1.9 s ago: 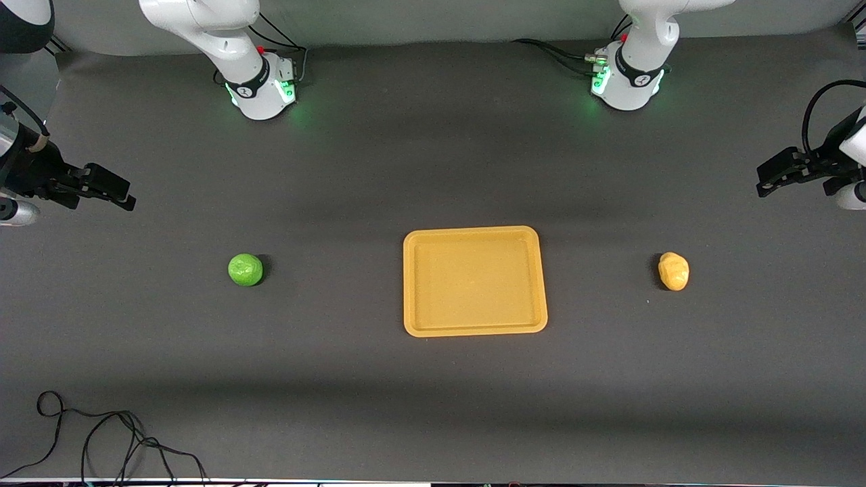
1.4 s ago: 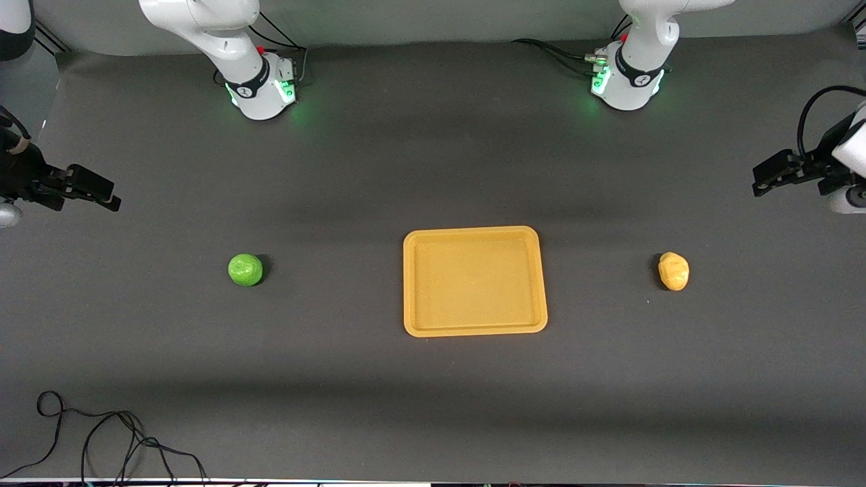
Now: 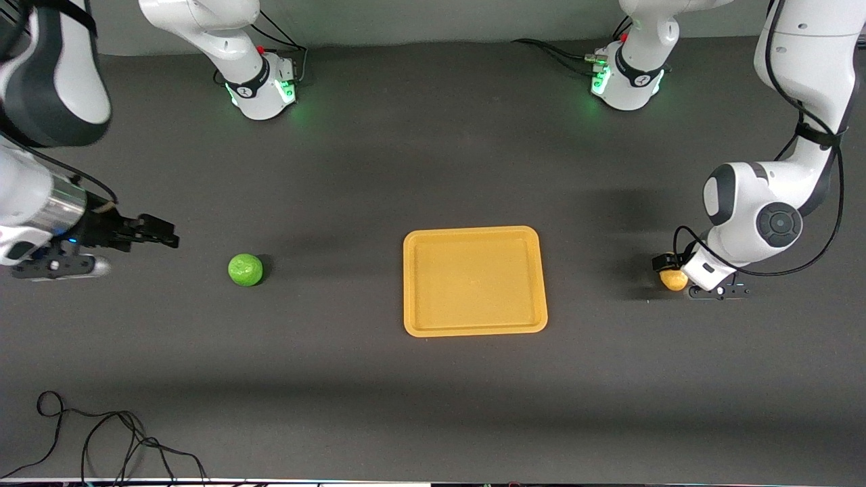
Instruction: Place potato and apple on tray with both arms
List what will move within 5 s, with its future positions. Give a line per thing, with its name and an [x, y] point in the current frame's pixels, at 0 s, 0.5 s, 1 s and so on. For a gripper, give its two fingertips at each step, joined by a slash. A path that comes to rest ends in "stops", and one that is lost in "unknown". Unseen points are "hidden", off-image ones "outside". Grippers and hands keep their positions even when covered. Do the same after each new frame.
green apple: [245, 269] [245, 269] [245, 269] [245, 269] [245, 270] [244, 270] [245, 272] [262, 273] [305, 270] [368, 264] [450, 266]
yellow potato: [674, 271] [675, 271] [675, 267] [634, 252] [573, 247] [538, 265] [515, 276] stops
robot's left gripper: [659, 269]/[696, 267] [657, 276]/[687, 274] [661, 271]/[685, 270] [635, 256]/[664, 256] [538, 247]/[566, 246] [504, 275]/[527, 272] [500, 279]/[524, 276] [502, 280]/[527, 276] [499, 284]/[535, 278] [549, 295]/[595, 289] [634, 301]/[686, 298]
robot's right gripper: [133, 247]/[177, 243] [188, 257]/[227, 251] [203, 266]/[241, 260] [214, 271]/[250, 265] [229, 269]/[263, 264] [226, 269]/[258, 264] [229, 272]/[256, 270] [245, 272]/[276, 268] [285, 269]/[316, 266] [353, 260]/[384, 259] [436, 265]/[465, 266]

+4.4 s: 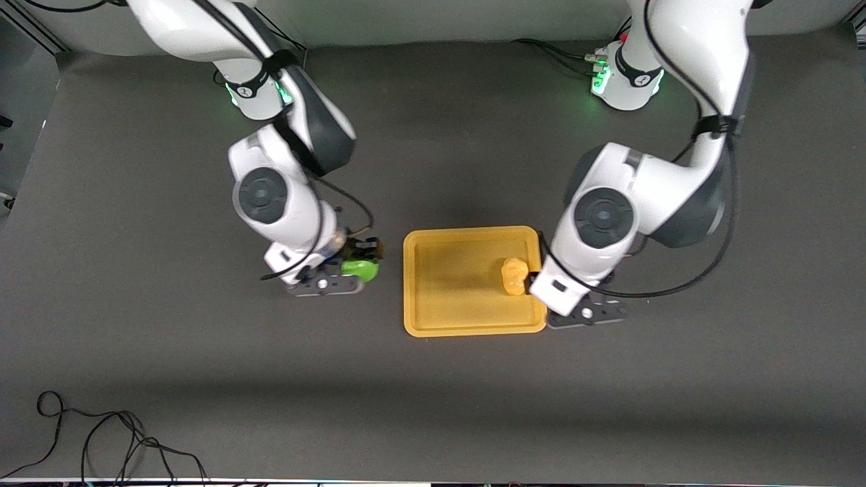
green apple: [359, 264] [446, 266] [459, 264] [457, 268] stops
robot's left gripper: [539, 291]/[585, 285] [626, 305]/[677, 302] [694, 273]/[749, 271] [746, 232]/[804, 227] [752, 201]/[809, 195] [747, 187]/[805, 184] [741, 175]/[799, 174] [735, 182]/[791, 181] [739, 190]/[797, 189] stops
robot's right gripper: [341, 261]/[373, 260] [430, 264]/[460, 264] [447, 258]/[475, 259] [440, 264]/[467, 265] [438, 266]/[466, 268] [437, 266]/[466, 268] [431, 274]/[467, 278] [371, 270]/[415, 275] [252, 255]/[298, 258] [114, 213]/[165, 213] [56, 186]/[110, 183]

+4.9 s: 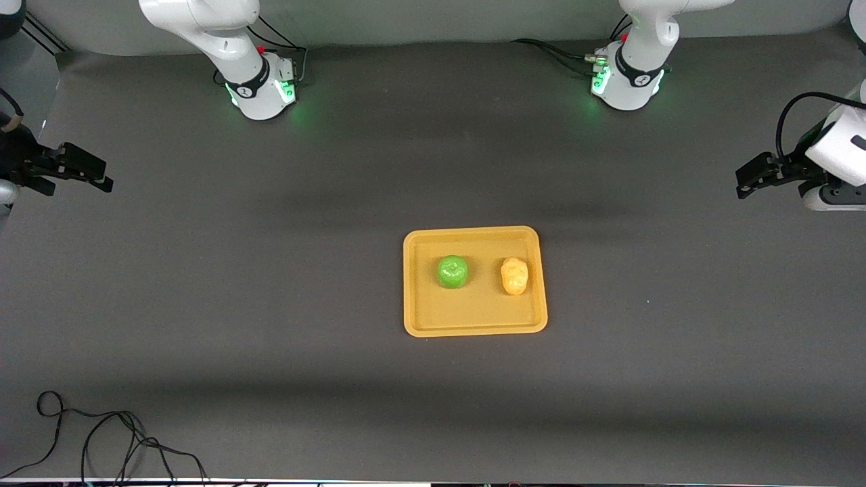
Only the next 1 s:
robot's right gripper: [57, 192]/[110, 188] [69, 184]/[122, 180] [73, 184]/[125, 183]

